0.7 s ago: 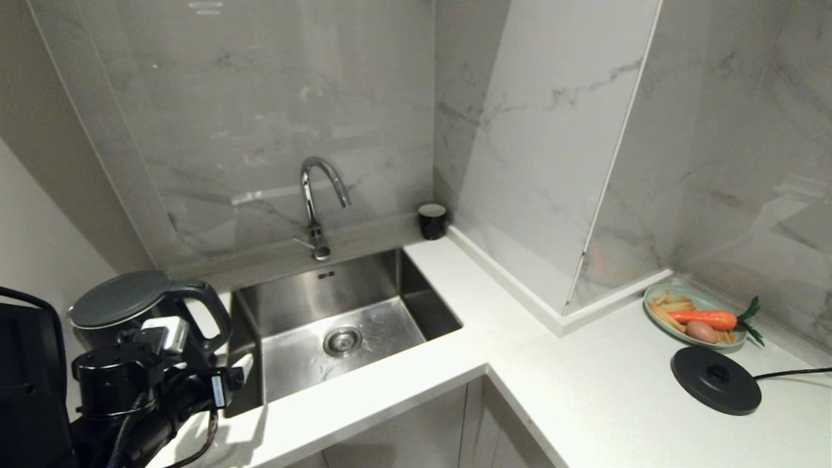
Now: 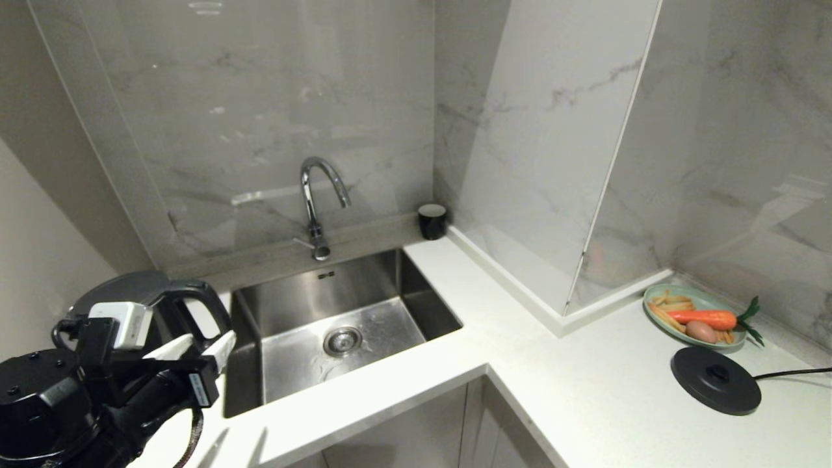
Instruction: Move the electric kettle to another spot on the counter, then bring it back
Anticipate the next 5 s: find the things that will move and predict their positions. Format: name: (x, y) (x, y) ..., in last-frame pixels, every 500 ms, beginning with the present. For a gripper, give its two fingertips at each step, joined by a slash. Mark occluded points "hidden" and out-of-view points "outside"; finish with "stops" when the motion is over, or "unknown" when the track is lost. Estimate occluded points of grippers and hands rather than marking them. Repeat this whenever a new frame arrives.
robot's left gripper: (201, 332)/(242, 331) (178, 331)/(181, 331) (22, 344)/(27, 344) outside outside stops

